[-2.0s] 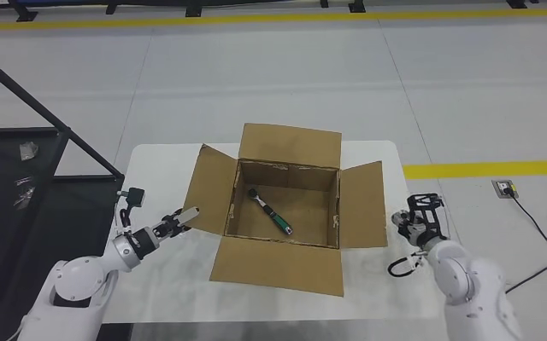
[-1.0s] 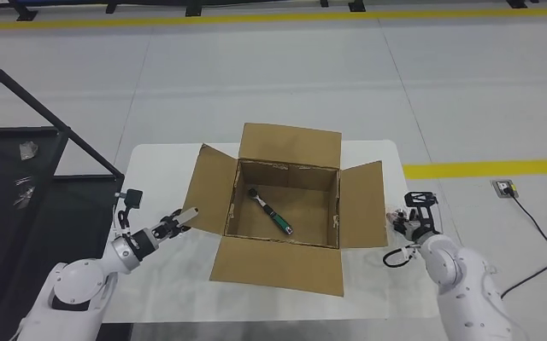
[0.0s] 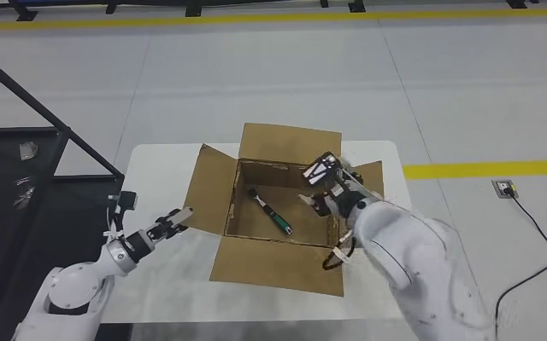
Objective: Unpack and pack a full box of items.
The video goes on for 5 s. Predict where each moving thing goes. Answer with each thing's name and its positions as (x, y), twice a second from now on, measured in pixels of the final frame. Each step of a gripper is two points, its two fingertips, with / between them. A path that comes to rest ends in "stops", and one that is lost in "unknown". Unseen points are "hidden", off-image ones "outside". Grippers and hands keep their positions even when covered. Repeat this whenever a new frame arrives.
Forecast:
green-handled ratchet wrench: (271, 212) (271, 212) (271, 212) (273, 213) (276, 214) (278, 217) (280, 219) (284, 221) (289, 223) stops
robot's left gripper: (184, 216)/(190, 210) (184, 216)/(191, 208) (186, 211)/(196, 202) (194, 209)/(194, 208) (200, 221)/(200, 221) (201, 228)/(201, 228) (198, 227)/(198, 227) (196, 224)/(197, 223) (197, 222)/(198, 222) stops
robot's right gripper: (296, 200)/(342, 162) (255, 206)/(291, 179) (250, 216)/(285, 194) (253, 227)/(287, 201) (252, 231)/(285, 203) (262, 228)/(288, 208) (270, 231)/(286, 218) (282, 228)/(285, 225) (293, 233)/(296, 229) (290, 242)/(305, 219) (279, 236)/(302, 209)

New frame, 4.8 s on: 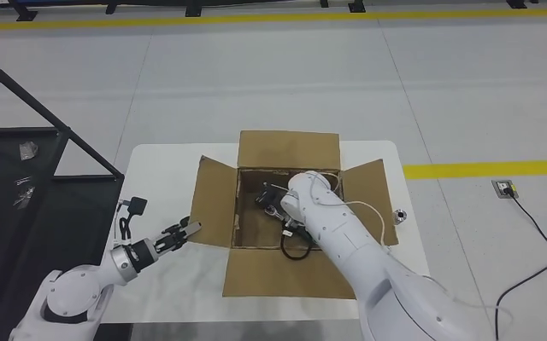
open cardboard box: (288, 212) (289, 212) (290, 212) (290, 213) (289, 214) (285, 211) (280, 206) (275, 206) (270, 205) stops
green-handled ratchet wrench: (292, 225) (292, 225) (292, 225) (291, 224) (287, 220) (275, 210) (267, 205) (264, 203) (260, 201) (299, 185) (397, 207)
robot's left gripper: (201, 222)/(201, 222) (201, 224)/(201, 224) (203, 224)/(203, 224) (202, 225)/(202, 225) (197, 220)/(197, 220) (194, 215)/(194, 215) (191, 212)/(192, 212) (188, 210)/(188, 210) (180, 206)/(181, 204) (167, 214)/(164, 211) (175, 215)/(172, 215)
robot's right gripper: (279, 239)/(304, 207) (283, 230)/(296, 216) (281, 229)/(293, 217) (282, 233)/(292, 223) (279, 218)/(279, 217) (267, 205)/(268, 204) (254, 203)/(255, 202) (263, 214)/(264, 212) (261, 212)/(262, 210) (295, 173)/(296, 171) (402, 204)/(404, 204)

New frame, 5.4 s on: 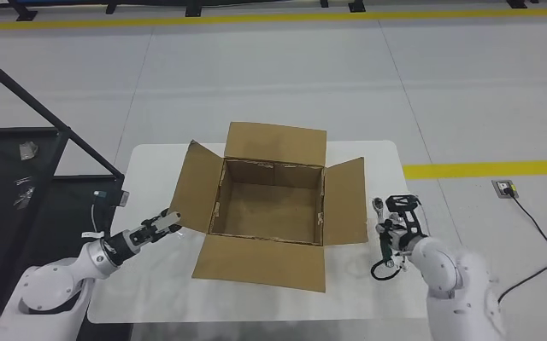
robot's left gripper: (178, 215)/(177, 216) (178, 215)/(177, 215) (179, 213)/(178, 213) (157, 196)/(138, 190) (91, 192)/(40, 185) (113, 210)/(82, 194) (119, 215)/(114, 196) (146, 214)/(177, 215) (159, 210)/(201, 216) (181, 198)/(222, 209) (169, 193)/(212, 200)
robot's right gripper: (378, 227)/(379, 227) (377, 228)/(378, 228) (372, 228)/(382, 228) (364, 221)/(404, 215) (364, 216)/(408, 208) stops

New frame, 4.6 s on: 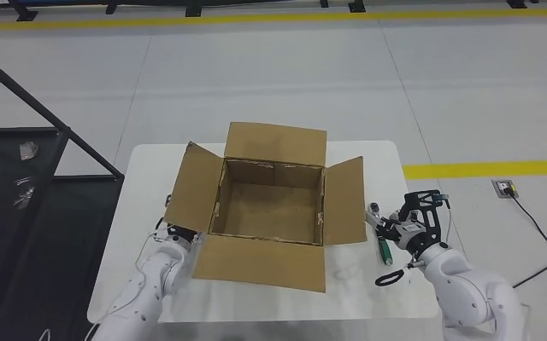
robot's left gripper: (182, 197)/(223, 209) (164, 194)/(208, 200) (144, 194)/(192, 196) (145, 201)/(194, 204) (156, 213)/(202, 224) (140, 224)/(187, 228) (151, 228)/(195, 237) (137, 220)/(174, 227) (137, 213)/(160, 224) (163, 210)/(174, 213) (176, 213)/(177, 214)
robot's right gripper: (360, 215)/(404, 209) (360, 215)/(404, 209) (360, 215)/(404, 209) (360, 215)/(404, 208) (360, 215)/(404, 208) (356, 217)/(400, 208) (354, 222)/(393, 210) (373, 222)/(395, 207) (358, 220)/(379, 206) (356, 223)/(375, 208) (353, 224)/(372, 209)

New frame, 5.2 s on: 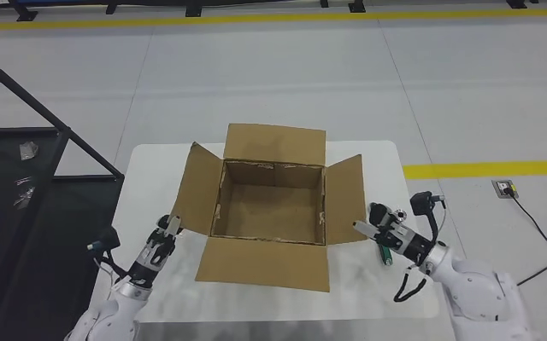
green-handled ratchet wrench: (381, 234) (381, 234) (381, 234) (381, 234) (381, 234) (381, 234) (381, 234) (381, 234) (381, 234) (380, 234) (384, 224)
robot's left gripper: (177, 215)/(177, 216) (171, 217)/(180, 223) (157, 220)/(167, 239) (154, 219)/(163, 238) stops
robot's right gripper: (354, 226)/(373, 210) (358, 226)/(380, 211) (372, 223)/(407, 212) (378, 228)/(420, 226) (364, 240)/(407, 233) (362, 236)/(404, 232) (370, 233)/(390, 231) (369, 230)/(387, 228) (369, 229)/(384, 228) (376, 228)/(377, 228) (375, 220)/(376, 220)

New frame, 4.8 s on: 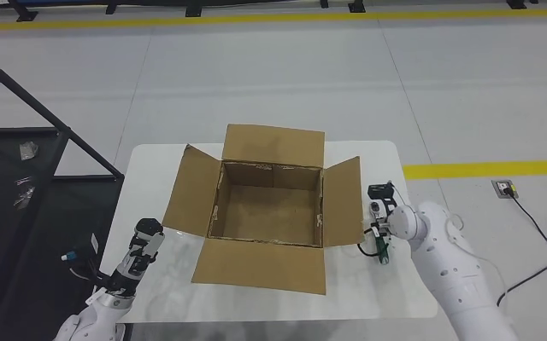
green-handled ratchet wrench: (379, 234) (390, 209) (360, 196) (320, 199) (289, 203) (266, 208) (274, 216) (276, 217) (278, 218) hidden (278, 218)
robot's right gripper: (374, 227)/(376, 227) (387, 203)/(388, 202) (362, 185)/(364, 184) (257, 182)/(258, 180) (256, 191)/(257, 189) (264, 201)/(265, 200) (266, 208)/(267, 207) (269, 218)/(273, 213) (254, 215)/(264, 199) (238, 208)/(249, 189) (276, 209)/(317, 174)

